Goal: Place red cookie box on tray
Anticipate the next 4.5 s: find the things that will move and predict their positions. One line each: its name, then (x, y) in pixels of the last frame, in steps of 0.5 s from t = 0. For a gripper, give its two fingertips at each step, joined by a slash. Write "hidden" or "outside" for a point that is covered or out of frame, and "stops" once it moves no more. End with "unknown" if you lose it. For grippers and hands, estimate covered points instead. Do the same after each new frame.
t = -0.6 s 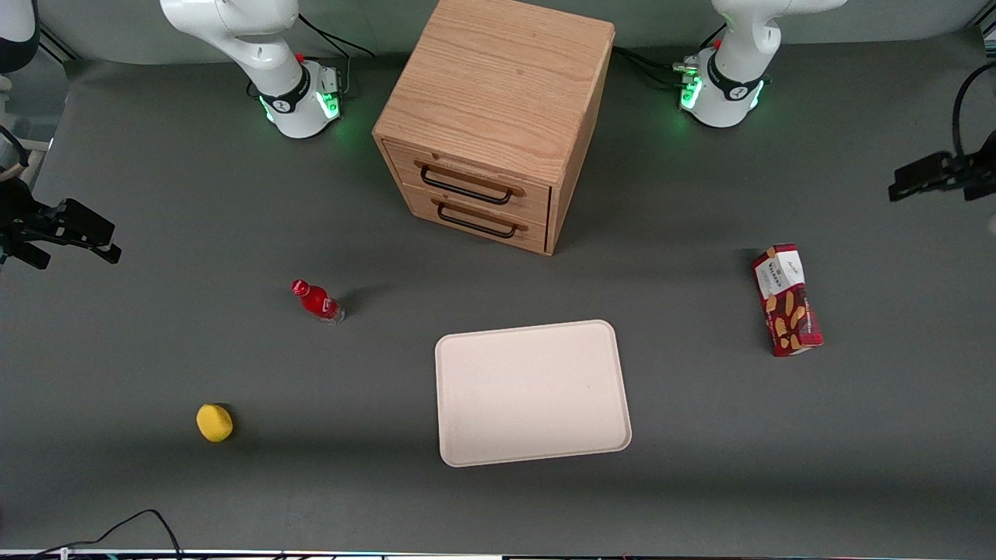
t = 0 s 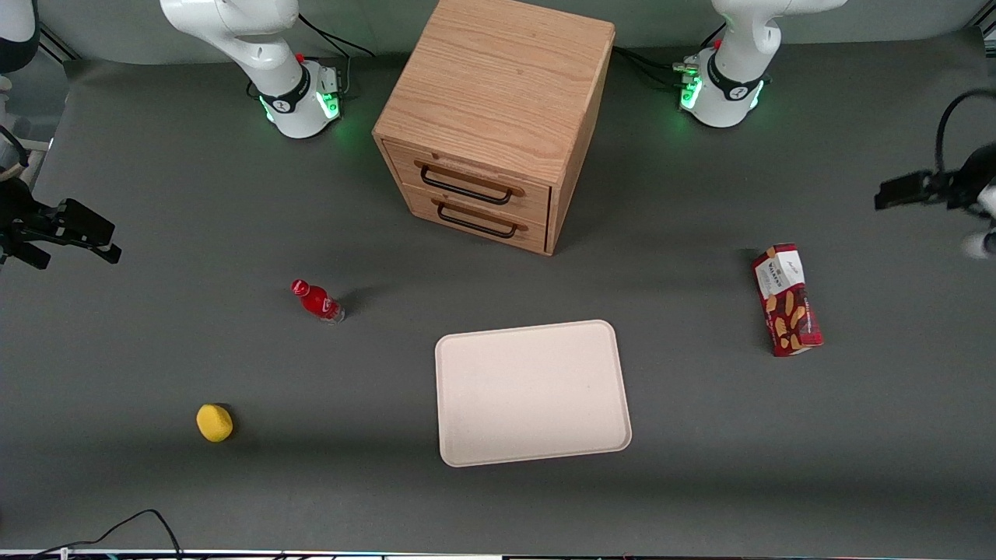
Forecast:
red cookie box: (786, 300) (786, 300) (786, 300) (802, 297) (801, 287) (708, 302) (615, 373) stops
right gripper: (875, 204)/(881, 187) (833, 243)/(838, 228) (792, 283)/(795, 269) (793, 295)/(795, 282) (794, 289)/(795, 275) (699, 303)/(698, 289) (605, 369)/(606, 358) (679, 327)/(681, 313) (754, 286)/(756, 269) (809, 255)/(811, 236)

